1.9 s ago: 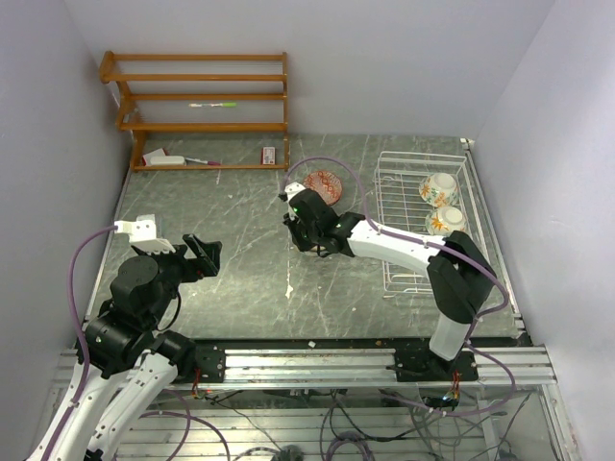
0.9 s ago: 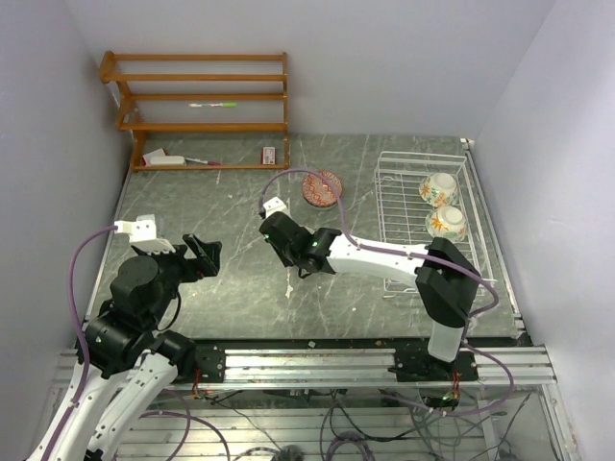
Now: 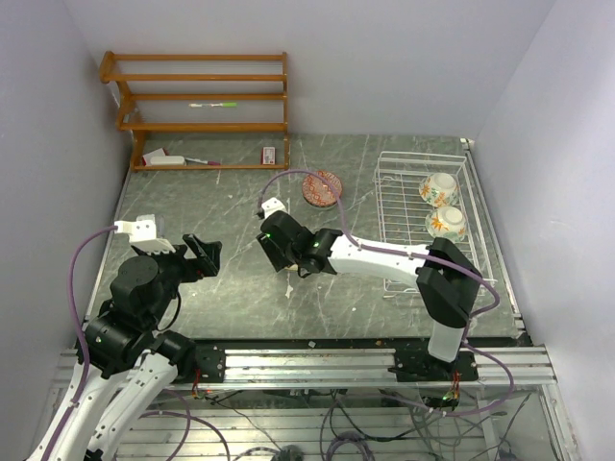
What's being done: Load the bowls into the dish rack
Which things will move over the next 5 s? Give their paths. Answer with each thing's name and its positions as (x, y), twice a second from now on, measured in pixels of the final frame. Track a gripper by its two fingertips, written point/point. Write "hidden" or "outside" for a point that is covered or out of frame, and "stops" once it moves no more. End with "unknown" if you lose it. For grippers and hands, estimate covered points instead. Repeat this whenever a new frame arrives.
yellow patterned bowl: (293, 250) (289, 251) (289, 251) (289, 251) (289, 251) (289, 250) (291, 247) (288, 247) (290, 238) (335, 207) (372, 211)
robot's right gripper: (274, 256)/(288, 247) (304, 245)/(319, 239) (275, 251)/(291, 242) (262, 250)/(278, 241) (264, 251)/(276, 244) (266, 251)/(274, 247) (270, 248)/(272, 247) (276, 244)/(278, 243) (279, 240)/(280, 239) (338, 194)/(339, 194) (409, 193)/(411, 194)

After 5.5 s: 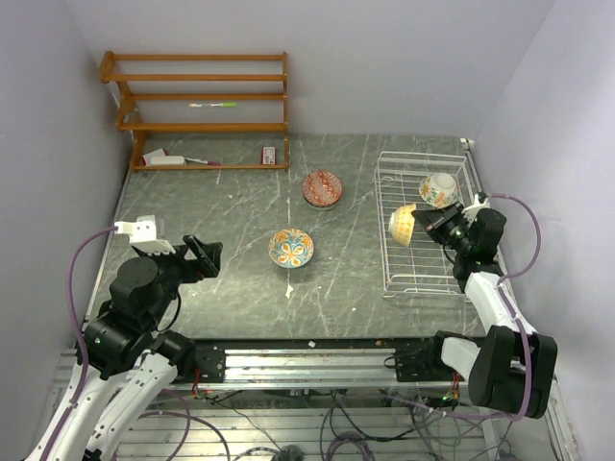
yellow patterned bowl: (403, 225) (405, 228) (408, 234) (408, 239) (407, 239) (407, 239) (409, 239) (412, 243) (416, 249) (417, 249) (422, 255)
robot's right gripper: (414, 212)/(415, 213) (425, 217)/(425, 218) (424, 242)/(425, 244) (426, 248)/(428, 251) (438, 221)/(452, 232) (400, 210)/(420, 216) (394, 216)/(415, 219) (402, 227)/(424, 230) (402, 224)/(424, 229) (388, 218)/(409, 223) (392, 225)/(413, 230)

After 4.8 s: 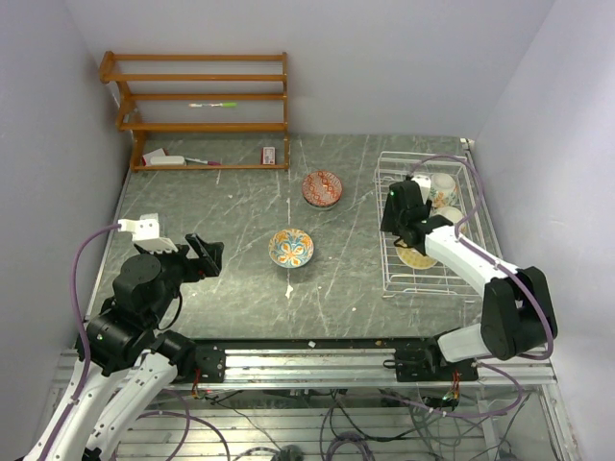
yellow patterned bowl: (417, 250) (431, 267) (436, 273) (437, 273) (451, 274) (456, 275) stops
robot's right gripper: (390, 222)/(410, 227) (408, 237)/(429, 243) (411, 236)/(432, 243) (395, 247)/(416, 252) (418, 253)/(440, 262) (424, 249)/(445, 259) (368, 216)/(390, 218) (284, 257)/(302, 244) (270, 277)/(285, 260) (280, 269)/(284, 264) (279, 263)/(281, 261)

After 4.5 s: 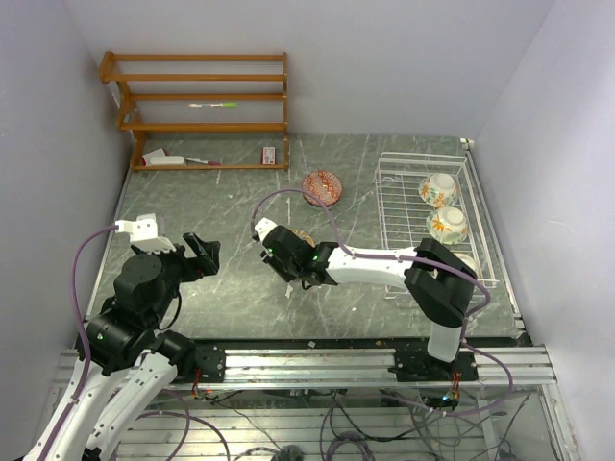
blue and orange floral bowl: (293, 250) (289, 258) (320, 225) (361, 220) (395, 223) (401, 233) (413, 233) (413, 233) (410, 232) (410, 233) (406, 227)
robot's right gripper: (280, 269)/(284, 264) (279, 263)/(282, 261) (315, 223)/(316, 222) (386, 199)/(388, 199) (404, 214)/(405, 215) (410, 224)/(410, 225) (421, 227)/(422, 228) (421, 231)/(422, 233) (417, 228)/(417, 229) (416, 233)/(416, 235) (426, 245)/(427, 248)

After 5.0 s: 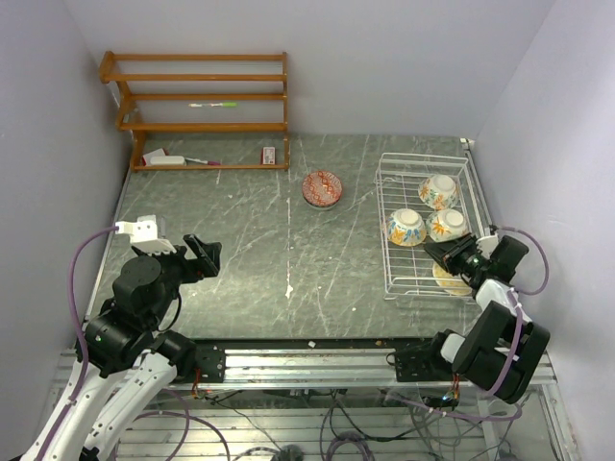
blue and orange floral bowl: (406, 228) (405, 224) (405, 220) (405, 220) (405, 221) (405, 223) (406, 238) (406, 253) (407, 266) (407, 273) (406, 274)
robot's right gripper: (426, 245)/(427, 248) (428, 249)/(429, 252) (430, 222)/(440, 233) (401, 191)/(418, 198) (400, 198)/(419, 204) (400, 202)/(419, 207) (403, 220)/(423, 225) (403, 231)/(423, 237) (406, 244)/(426, 252) (405, 248)/(425, 256) (384, 199)/(406, 203)

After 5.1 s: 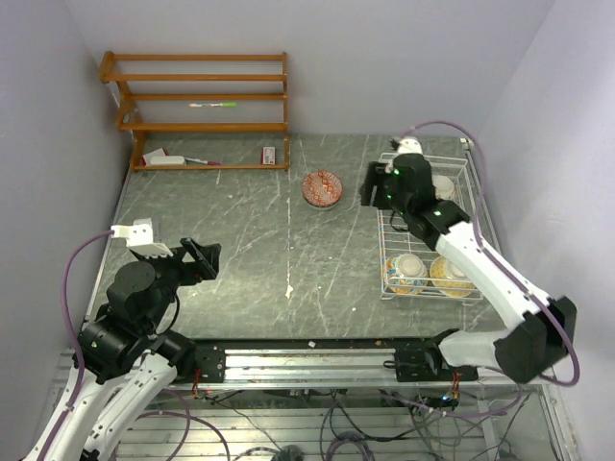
blue zigzag bowl with red interior: (322, 187) (322, 187) hidden hidden hidden (325, 191) (351, 170) (392, 191) (397, 207) (402, 216) (410, 215)
robot's right gripper: (361, 189)/(382, 190) (302, 188)/(319, 182) (295, 197)/(310, 191) (302, 195)/(307, 193) (312, 190)/(313, 189) (316, 186)/(317, 185) (348, 161)/(350, 161) (402, 177)/(403, 177) (408, 194)/(408, 195) (410, 203)/(410, 204) (413, 203)/(414, 204)

